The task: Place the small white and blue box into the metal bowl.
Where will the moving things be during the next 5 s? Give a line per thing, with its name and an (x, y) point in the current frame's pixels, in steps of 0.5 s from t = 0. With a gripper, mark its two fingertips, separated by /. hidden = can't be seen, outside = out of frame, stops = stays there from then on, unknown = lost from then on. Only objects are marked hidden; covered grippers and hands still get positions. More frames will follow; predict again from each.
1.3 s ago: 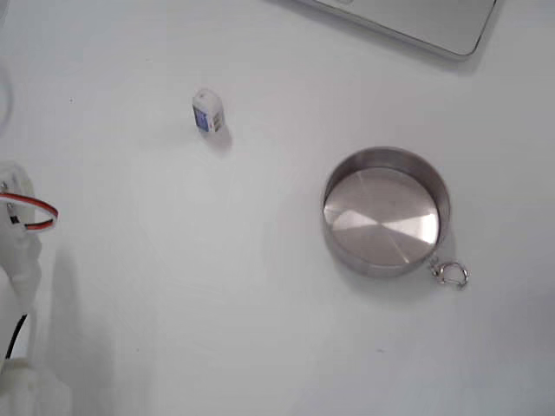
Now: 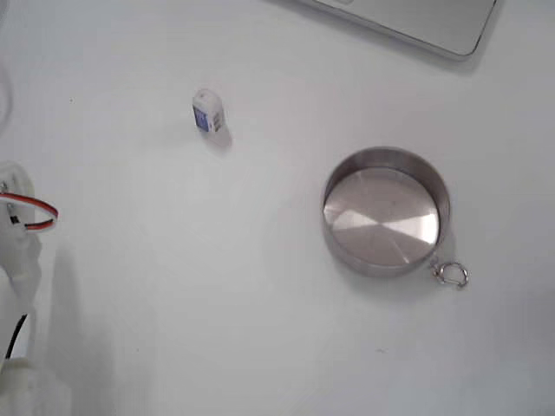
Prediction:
white robot gripper: outside outside outside outside (61, 121)/(64, 123) (112, 100)/(117, 104) (142, 104)/(148, 108) (174, 83)/(179, 89) (181, 80)/(186, 85) (181, 114)/(190, 118) (183, 109)/(231, 122)

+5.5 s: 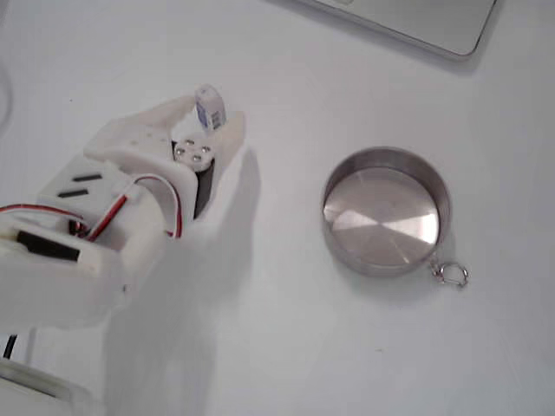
small white and blue box: (210, 107) (211, 105) (212, 104) (212, 104) (212, 104) (205, 103) (211, 107) (267, 128) (335, 153) (380, 196) (363, 183)
white robot gripper: (194, 100)/(241, 113) (181, 95)/(245, 113) (181, 82)/(249, 99) (194, 73)/(250, 87) (198, 86)/(248, 98) (196, 88)/(228, 97) (201, 92)/(231, 99) (254, 112)/(290, 123) (318, 137)/(362, 152) (386, 175)/(407, 198) (375, 156)/(395, 176)

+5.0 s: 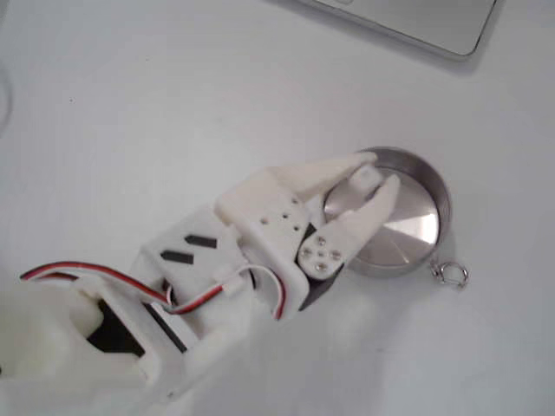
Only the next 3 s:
small white and blue box: (363, 183) (369, 227) (371, 244) stops
white robot gripper: (375, 156)/(395, 176) (373, 155)/(380, 166) outside outside outside outside outside

